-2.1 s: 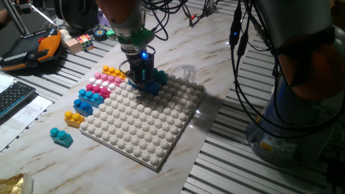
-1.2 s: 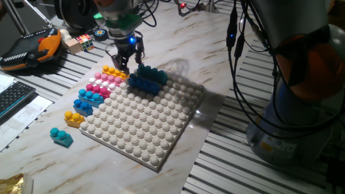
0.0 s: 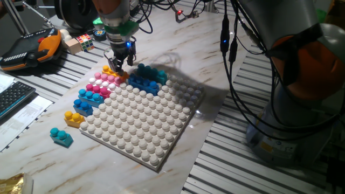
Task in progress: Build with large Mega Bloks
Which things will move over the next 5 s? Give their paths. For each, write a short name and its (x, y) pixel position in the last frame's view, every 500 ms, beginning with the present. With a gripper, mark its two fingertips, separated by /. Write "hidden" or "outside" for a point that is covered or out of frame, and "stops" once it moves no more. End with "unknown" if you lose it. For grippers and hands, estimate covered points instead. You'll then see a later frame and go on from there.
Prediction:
long yellow block: (115, 73) (115, 73) (115, 73) (115, 73) (115, 73) (116, 73) (118, 69) (121, 67) (125, 65) (128, 64) (128, 67)
gripper: (121, 75)/(131, 66) (121, 74)/(130, 66) (122, 74)/(130, 66) (119, 73)/(127, 64) (115, 74)/(123, 66) (117, 75)/(121, 70) (118, 72)/(121, 68) (121, 63)/(125, 59) (126, 62)/(130, 58) stops

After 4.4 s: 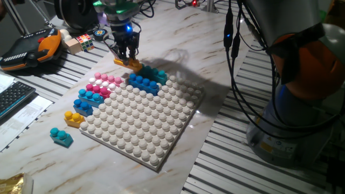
long yellow block: (128, 64) (128, 67) (127, 70) (127, 72) (130, 83) (133, 92) (135, 95) stops
gripper: (127, 64)/(132, 60) (127, 64)/(132, 60) (127, 65)/(132, 61) (125, 73)/(131, 69) (126, 84)/(131, 80) (130, 91)/(135, 87) (133, 96)/(138, 91) (134, 97)/(139, 93) (134, 99)/(139, 95) (133, 100)/(139, 95) (127, 96)/(139, 86)

